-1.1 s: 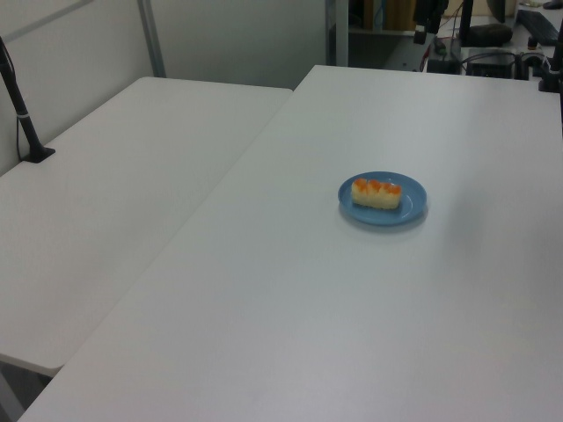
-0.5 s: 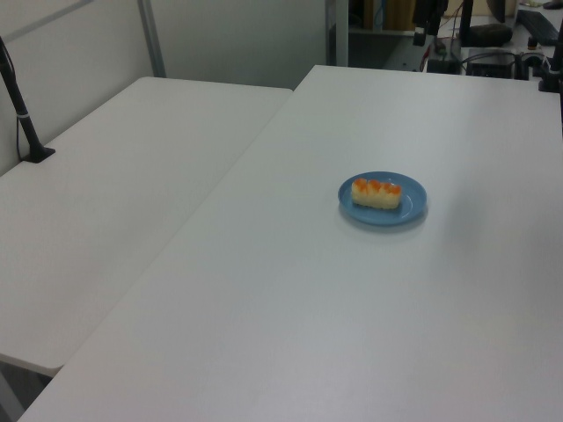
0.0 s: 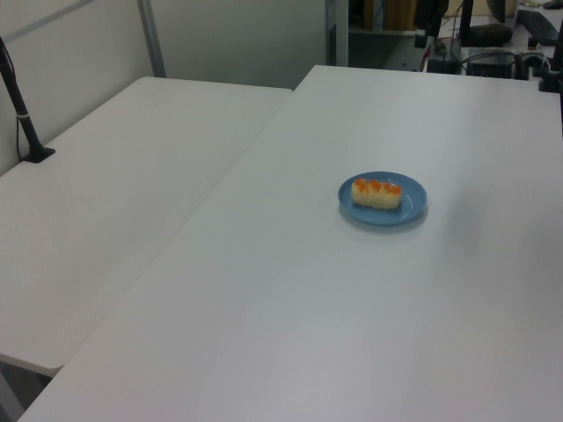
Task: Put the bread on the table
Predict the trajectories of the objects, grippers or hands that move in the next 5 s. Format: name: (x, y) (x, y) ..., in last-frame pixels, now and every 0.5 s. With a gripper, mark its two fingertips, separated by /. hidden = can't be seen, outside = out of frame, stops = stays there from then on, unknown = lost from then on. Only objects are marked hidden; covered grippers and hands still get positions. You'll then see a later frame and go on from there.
yellow bread with orange top: (376, 194) (376, 194) (376, 194) (376, 194) (376, 195) (372, 194) (359, 148) (367, 132) (378, 136) stops
gripper: (433, 37)/(421, 48) (438, 58)/(428, 73) (420, 92)/(412, 109) (400, 145)/(388, 163) (390, 177)/(377, 196) (382, 195)/(374, 207) (366, 147)/(361, 155) (374, 131)/(371, 138) (388, 134)/(385, 142) (388, 113)/(382, 131) (421, 58)/(403, 71)

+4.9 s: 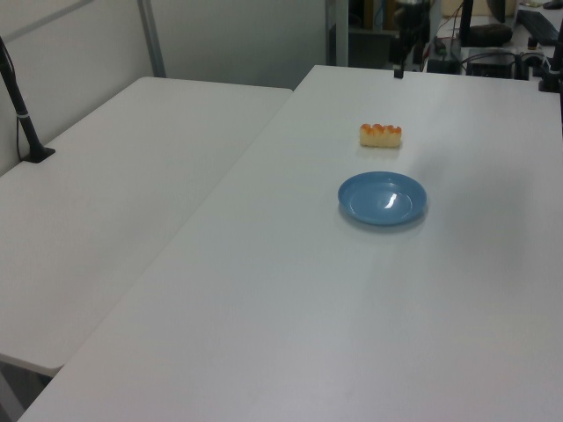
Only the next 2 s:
gripper: (416, 65)/(399, 79) (435, 36)/(413, 48) (431, 31)/(419, 45) (422, 40)/(412, 53) (428, 30)/(417, 43)

